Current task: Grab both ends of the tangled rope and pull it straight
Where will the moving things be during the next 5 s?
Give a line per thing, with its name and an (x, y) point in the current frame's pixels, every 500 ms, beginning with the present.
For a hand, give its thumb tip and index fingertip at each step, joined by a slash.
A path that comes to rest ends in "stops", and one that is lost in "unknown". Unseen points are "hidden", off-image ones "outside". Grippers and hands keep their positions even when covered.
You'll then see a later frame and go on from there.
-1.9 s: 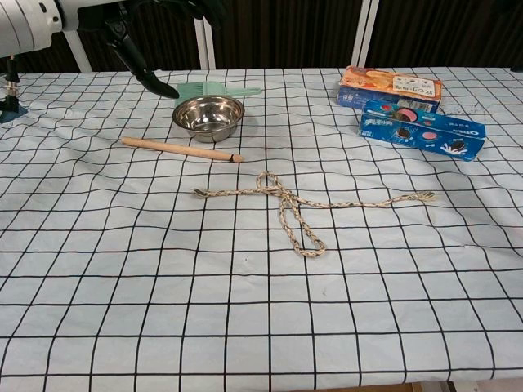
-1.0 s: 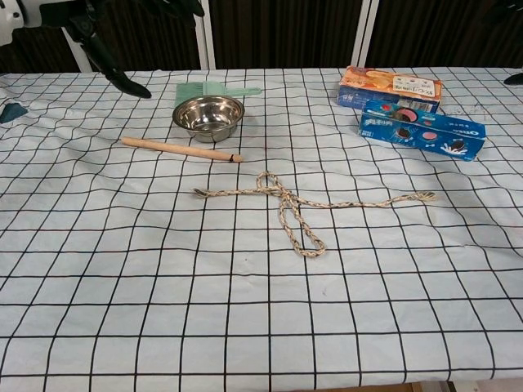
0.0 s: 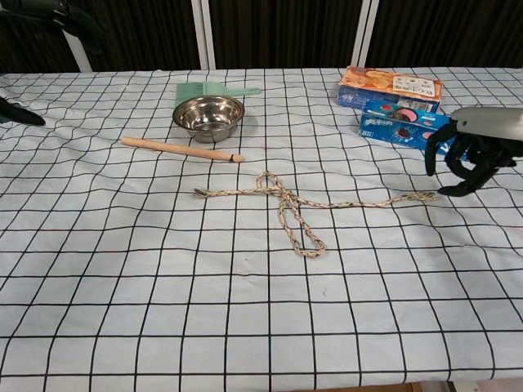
left robot hand: (44, 123)/(99, 51) (62, 146)/(113, 81) (65, 153)/(115, 88) (66, 156)/(115, 93) (66, 158)/(115, 96) (67, 156)/(114, 99) (92, 172)/(139, 124) (145, 183)/(181, 149) (185, 192)/(206, 173) (191, 196)/(205, 181) (199, 197)/(210, 184)
right robot hand: (439, 191)/(431, 174) (408, 189)/(406, 180) (416, 194)/(416, 187) (417, 200)/(417, 190) (416, 202)/(416, 193) (411, 200)/(414, 194) (411, 200)/(415, 194) (411, 197)/(415, 192) (411, 193)/(415, 188) stops

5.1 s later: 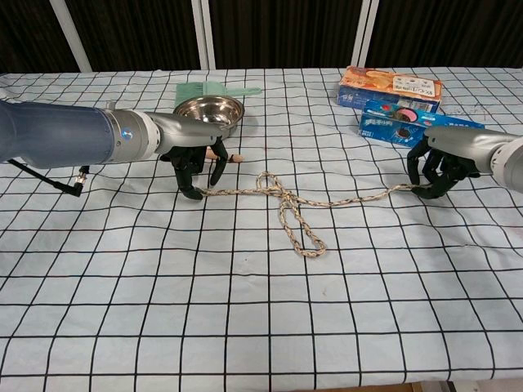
braided beige rope: (306, 205) (306, 204) (306, 204) (306, 204) (307, 204) (308, 200) (312, 179) (323, 156) (337, 137) (343, 130) (326, 175)
left robot hand: (201, 198)/(212, 185) (208, 198)/(214, 189) (206, 195)/(210, 188) (206, 193)/(208, 187) (207, 191)/(209, 186) (206, 182)/(208, 178) (195, 166)/(199, 161) (172, 137)/(176, 132) (133, 108)/(137, 103) (91, 102)/(95, 97) (71, 111)/(75, 105)
right robot hand: (412, 189)/(416, 185) (414, 187)/(418, 181) (414, 188)/(417, 182) (414, 188)/(418, 183) (415, 187)/(419, 181) (418, 182)/(422, 177) (436, 172)/(439, 167) (481, 160)/(485, 155) outside outside outside

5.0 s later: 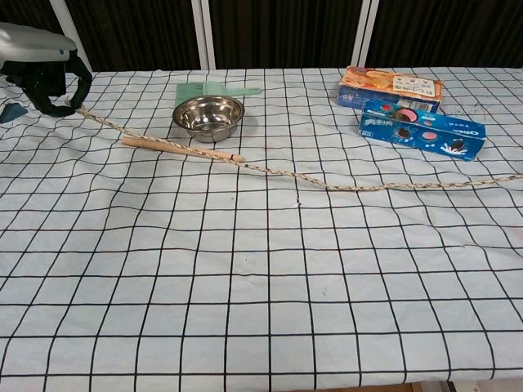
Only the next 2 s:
braided beige rope: (326, 175) (318, 182) (312, 194) stops
left robot hand: (71, 111)/(75, 105) (67, 135)/(71, 129) (53, 156)/(93, 112) (41, 112)/(81, 50) outside

